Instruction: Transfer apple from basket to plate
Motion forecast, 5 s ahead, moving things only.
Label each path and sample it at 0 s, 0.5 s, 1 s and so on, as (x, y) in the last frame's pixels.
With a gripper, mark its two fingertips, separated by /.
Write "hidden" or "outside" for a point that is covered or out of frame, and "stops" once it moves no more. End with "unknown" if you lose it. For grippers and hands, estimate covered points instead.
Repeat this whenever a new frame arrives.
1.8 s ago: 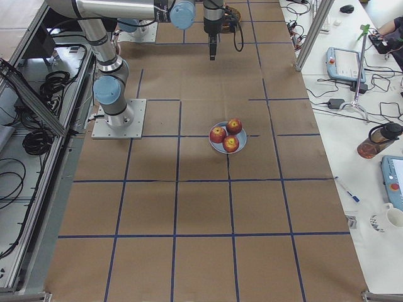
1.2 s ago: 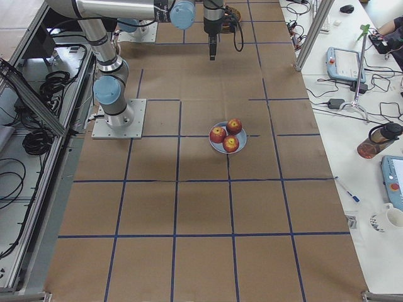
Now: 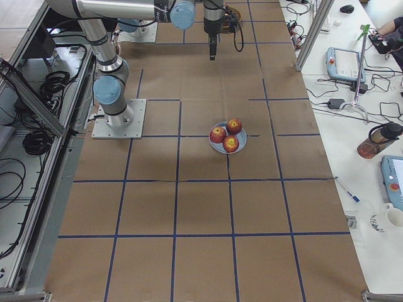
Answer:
red-yellow apple: (230, 15) (230, 15) (230, 15) (230, 15) (230, 15) (230, 15) (230, 15) (231, 14) (230, 13) (225, 34) (223, 46)
robot's left gripper: outside outside/(209, 1) (219, 1)/(216, 9) (226, 6)/(223, 14) (229, 12)/(226, 20) (226, 16)/(224, 24) (225, 19)/(223, 26) (226, 20)/(224, 26) (230, 17)/(230, 22) (227, 34)/(227, 39) (222, 54)/(223, 60)

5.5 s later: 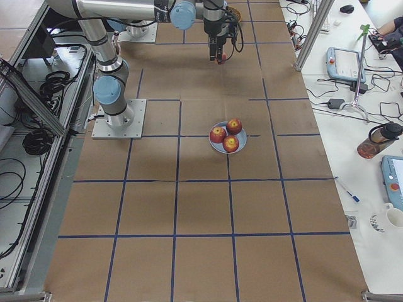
robot's left gripper: (222, 58)/(222, 65) (225, 62)/(225, 69) (224, 62)/(224, 70) (224, 45)/(223, 55) (214, 3)/(213, 12) outside outside stops
robot's right gripper: (212, 48)/(212, 60) (212, 48)/(212, 60) (212, 48)/(212, 60) (212, 48)/(212, 60) (213, 47)/(212, 60) (216, 45)/(216, 58) (222, 38)/(220, 50) (226, 38)/(224, 49) (227, 50)/(225, 60) (225, 60)/(223, 70) (225, 64)/(224, 72)

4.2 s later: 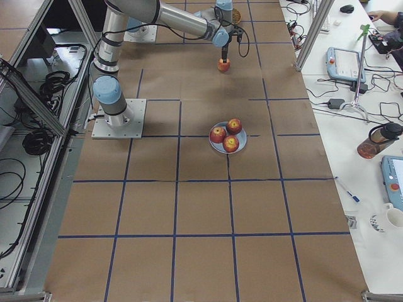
red-yellow apple: (224, 64) (224, 63) (225, 62) (228, 65) (231, 68) (231, 91) (230, 105) (228, 116) (227, 127) stops
robot's right gripper: (226, 56)/(225, 65) (225, 63)/(223, 71) (226, 64)/(225, 70) (228, 57)/(227, 63) (230, 66)/(230, 73) (231, 89)/(231, 98) (228, 111)/(229, 120) (226, 120)/(227, 129) (225, 125)/(226, 134) (228, 126)/(228, 136) (232, 117)/(233, 132)

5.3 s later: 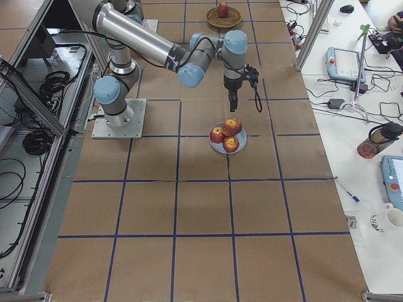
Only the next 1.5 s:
robot's right gripper: (231, 97)/(232, 112) (219, 65)/(219, 78) (213, 50)/(213, 63) (212, 49)/(213, 61)

